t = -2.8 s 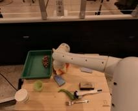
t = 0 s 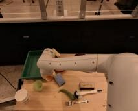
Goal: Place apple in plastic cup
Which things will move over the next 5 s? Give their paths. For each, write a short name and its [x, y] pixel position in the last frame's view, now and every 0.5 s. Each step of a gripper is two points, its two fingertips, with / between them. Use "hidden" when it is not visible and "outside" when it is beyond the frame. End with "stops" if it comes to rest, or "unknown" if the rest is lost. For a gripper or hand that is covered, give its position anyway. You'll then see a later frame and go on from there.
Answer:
red-yellow apple: [49, 77] [48, 78] [47, 80] [46, 81] [45, 83] [43, 85] [42, 86] [41, 84] [39, 83] [37, 83] [37, 84]
robot's right gripper: [47, 78]/[45, 78] [46, 80]/[44, 80] [45, 81]/[43, 82] [44, 83]/[42, 83] [43, 84]/[41, 85] [41, 86]/[39, 87] [39, 88]/[37, 88] [39, 86]/[37, 86] [37, 84]/[34, 85] [40, 82]/[28, 88] [42, 81]/[25, 90]

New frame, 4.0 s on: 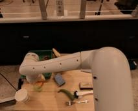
robot's right gripper: [37, 84]/[34, 85] [40, 82]/[28, 88] [42, 81]/[25, 90] [43, 81]/[26, 89] [44, 80]/[27, 88] stops

